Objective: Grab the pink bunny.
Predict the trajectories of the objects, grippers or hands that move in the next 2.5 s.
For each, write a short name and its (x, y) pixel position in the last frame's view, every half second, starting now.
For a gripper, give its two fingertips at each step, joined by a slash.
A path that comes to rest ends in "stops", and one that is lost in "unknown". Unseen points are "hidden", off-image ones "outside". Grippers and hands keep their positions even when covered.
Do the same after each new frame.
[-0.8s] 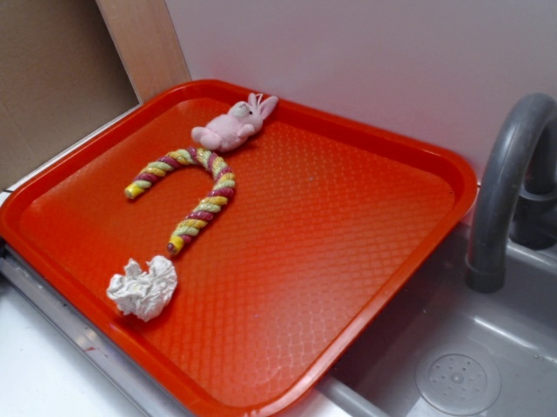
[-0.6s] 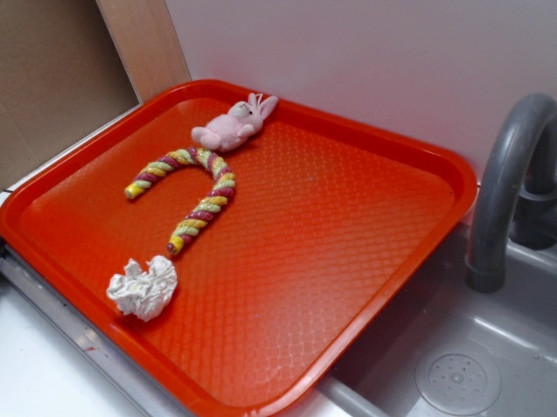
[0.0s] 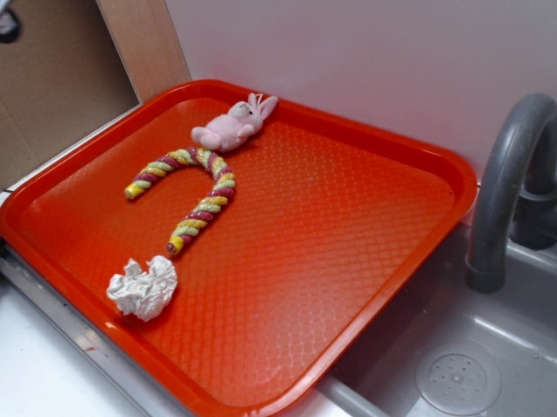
pink plush bunny: (233, 126) (233, 126) (234, 125) (243, 124) (228, 127) (144, 63)
robot's right gripper: outside (119, 74)/(155, 75) (210, 122)/(247, 127) (240, 136)/(273, 146) (224, 130)/(252, 139) (105, 61)/(133, 66)

